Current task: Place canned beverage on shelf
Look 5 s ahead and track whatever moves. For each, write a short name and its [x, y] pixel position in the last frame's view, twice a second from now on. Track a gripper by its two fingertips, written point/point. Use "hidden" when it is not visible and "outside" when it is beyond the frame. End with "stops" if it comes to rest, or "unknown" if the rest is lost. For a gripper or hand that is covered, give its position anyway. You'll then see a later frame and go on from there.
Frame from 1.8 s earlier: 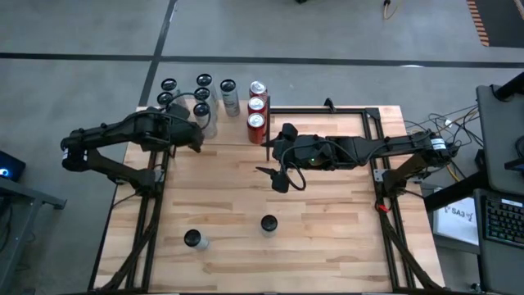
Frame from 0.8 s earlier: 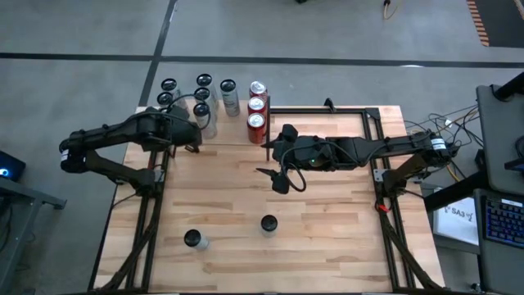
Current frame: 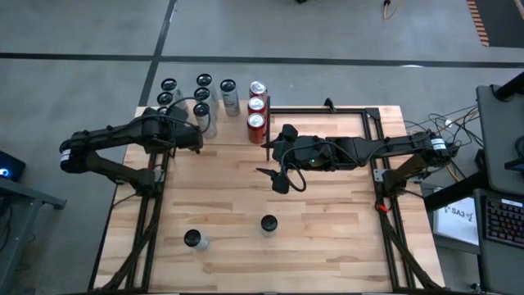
robot's left gripper: [177, 122]/[177, 122] [179, 124]/[179, 124] [173, 117]/[173, 117] [156, 126]/[156, 126] [150, 115]/[150, 115] [156, 116]/[156, 116] [158, 120]/[158, 120] [160, 114]/[160, 114] [156, 111]/[156, 111] [159, 114]/[159, 114] [160, 116]/[160, 116]

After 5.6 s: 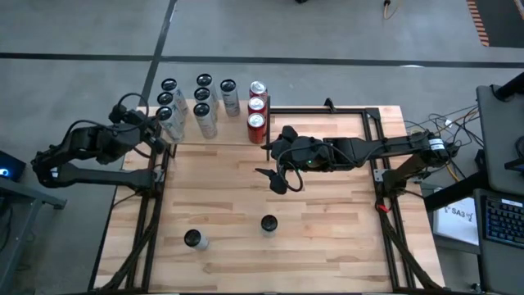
silver can with black lid: [269, 225] [269, 225] [269, 225] [269, 225] [269, 225] [269, 225] [269, 225] [270, 226] [271, 229] [272, 235] [272, 237]
robot's left gripper: [161, 117]/[161, 117] [161, 117]/[161, 117] [161, 117]/[161, 117] [165, 117]/[165, 117] [197, 142]/[197, 142] [218, 179]/[218, 179] [243, 206]/[243, 206] [255, 227]/[255, 227] [264, 228]/[264, 228] [263, 217]/[263, 217] [261, 238]/[261, 238]
robot's right gripper: [256, 169]/[261, 149] [256, 169]/[261, 149] [256, 169]/[261, 149] [256, 172]/[262, 153] [258, 186]/[262, 166] [267, 207]/[270, 187] [283, 216]/[285, 200] [277, 213]/[278, 211] [274, 217]/[274, 217] [281, 223]/[281, 223] [283, 223]/[283, 223]

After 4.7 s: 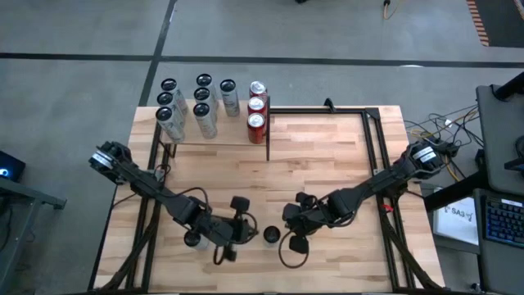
robot's left gripper: [259, 231]/[259, 231] [262, 239]/[262, 239] [265, 242]/[265, 242] [265, 232]/[265, 232] [260, 228]/[260, 228] [263, 242]/[263, 242] [262, 228]/[262, 228] [255, 230]/[255, 230] [236, 223]/[236, 223] stops
robot's right gripper: [285, 227]/[285, 227] [280, 223]/[280, 223] [277, 230]/[277, 230] [281, 238]/[281, 237] [280, 237]/[280, 237] [278, 227]/[278, 227] [280, 238]/[280, 238] [285, 233]/[285, 233] [274, 235]/[275, 231] [271, 248]/[273, 222] [270, 246]/[273, 221]

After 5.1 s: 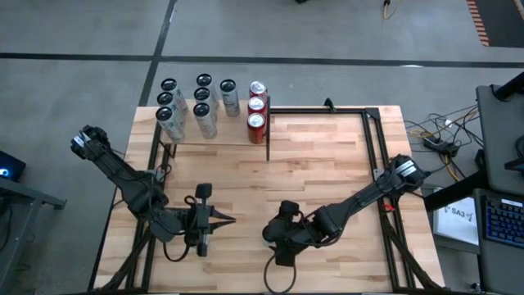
silver can with black lid: [270, 235] [270, 231] [261, 219] [239, 188] [229, 154] [229, 134] [232, 135] [237, 146] [237, 156] [237, 160] [234, 157]
robot's left gripper: [235, 220]/[235, 220] [234, 215]/[234, 215] [221, 197]/[221, 197] [204, 178]/[204, 178] [198, 165]/[198, 165] [196, 164]/[196, 164] [205, 169]/[205, 173] [222, 150]/[230, 170] [226, 150]/[240, 166] [231, 152]/[245, 165] [232, 152]/[243, 162]
robot's right gripper: [269, 246]/[272, 221] [268, 237]/[270, 220] [260, 227]/[262, 212] [239, 190]/[240, 174] [231, 159]/[232, 143] [229, 137]/[232, 121] [229, 139]/[232, 122] [235, 149]/[240, 134] [239, 155]/[245, 141] [238, 160]/[243, 145] [236, 161]/[243, 143]

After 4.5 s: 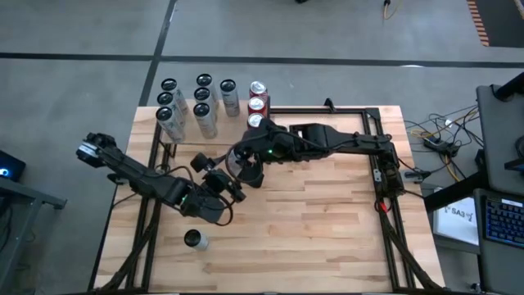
silver can with black lid: [237, 160] [234, 157] [230, 153] [228, 149] [228, 143] [229, 138] [228, 132] [228, 130] stops
robot's left gripper: [231, 152]/[245, 165] [232, 152]/[243, 162] [230, 151]/[240, 161] [219, 149]/[230, 158] [225, 143]/[235, 152] [226, 136]/[236, 143] [224, 130]/[235, 137] [223, 129]/[234, 135] [229, 129]/[240, 136] [227, 127]/[239, 134] [225, 126]/[240, 133]
robot's right gripper: [238, 160]/[243, 145] [236, 161]/[243, 143] [240, 157]/[247, 136] [258, 147]/[264, 125] [267, 150]/[272, 128] [268, 147]/[274, 126] [267, 152]/[273, 130] [265, 152]/[271, 130] stops

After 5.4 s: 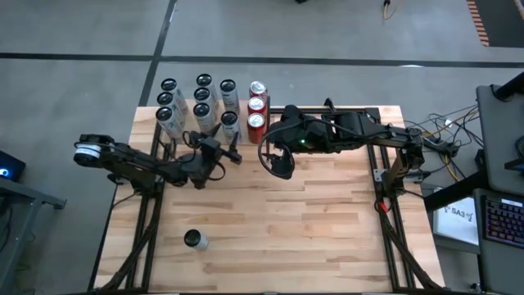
silver can with black lid: [232, 129] [232, 129] [232, 129] [232, 129] [232, 128] [231, 126] [231, 124] [230, 122] [230, 119] stops
robot's left gripper: [222, 124]/[238, 132] [217, 125]/[232, 134] [211, 143]/[222, 156] [197, 140]/[199, 142] [192, 135]/[192, 135] stops
robot's right gripper: [263, 154]/[268, 132] [260, 153]/[265, 132] [245, 154]/[250, 135] [237, 138]/[237, 135] [233, 136]/[233, 136] [232, 128]/[232, 127] [231, 121]/[231, 120] [226, 125]/[226, 125] [226, 120]/[226, 119] [226, 115]/[226, 114] [227, 114]/[227, 113]

